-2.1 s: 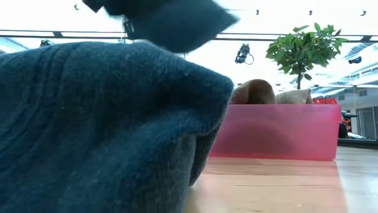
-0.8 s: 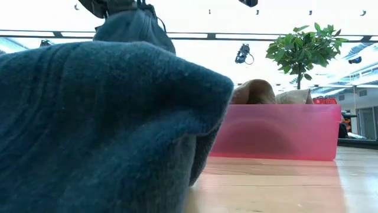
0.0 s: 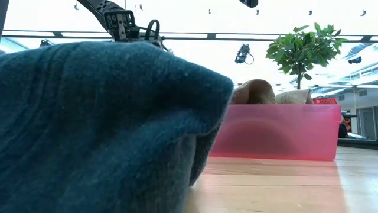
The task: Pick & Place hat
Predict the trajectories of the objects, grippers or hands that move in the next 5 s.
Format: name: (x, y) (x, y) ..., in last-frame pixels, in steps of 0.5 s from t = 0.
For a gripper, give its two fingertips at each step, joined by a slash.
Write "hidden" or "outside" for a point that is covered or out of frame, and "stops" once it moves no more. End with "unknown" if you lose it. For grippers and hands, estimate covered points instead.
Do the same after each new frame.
blue denim cap: (103, 127) (103, 127) (103, 127) (103, 127) (103, 127) (103, 127) (103, 127) (103, 127) (101, 132) (87, 138) (116, 124)
robot's left gripper: (134, 66)/(134, 63) (135, 75)/(135, 51) (136, 65)/(136, 40) (122, 88)/(122, 65) (121, 98)/(122, 89) (131, 31)/(132, 14) outside outside outside outside outside
robot's right gripper: outside outside outside outside outside outside/(217, 3) outside/(242, 44) (233, 32)/(283, 104) (160, 63)/(216, 143) (136, 117)/(149, 134) (145, 23)/(145, 23)

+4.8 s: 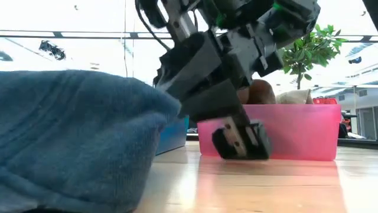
blue denim cap: (74, 141) (178, 99) (254, 43) (235, 18) (198, 7) (188, 5) (191, 5) (189, 3) (177, 0) (173, 3) (195, 9)
robot's right gripper: (140, 110)/(141, 111) outside outside outside outside outside outside outside outside outside outside

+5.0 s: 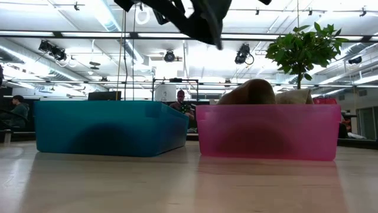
blue denim cap: (195, 9) (173, 18) (151, 27) (134, 39) (138, 61) (141, 84) (143, 98) (144, 101) stops
robot's left gripper: outside outside outside outside (138, 20)/(137, 20) (136, 50)/(136, 50) (135, 89)/(132, 78) (138, 95)/(137, 80) (149, 76)/(153, 60) (165, 24)/(168, 7) outside

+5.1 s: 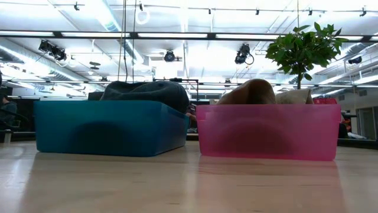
robot's left gripper: outside outside outside outside outside outside outside (94, 9)/outside (99, 27)/(85, 1) (99, 28)/(85, 2) (98, 52)/(85, 33)
robot's right gripper: outside outside outside outside outside outside outside (296, 12)/(286, 30) (292, 42)/(284, 57) (299, 88)/(292, 96) (297, 91)/(289, 93)

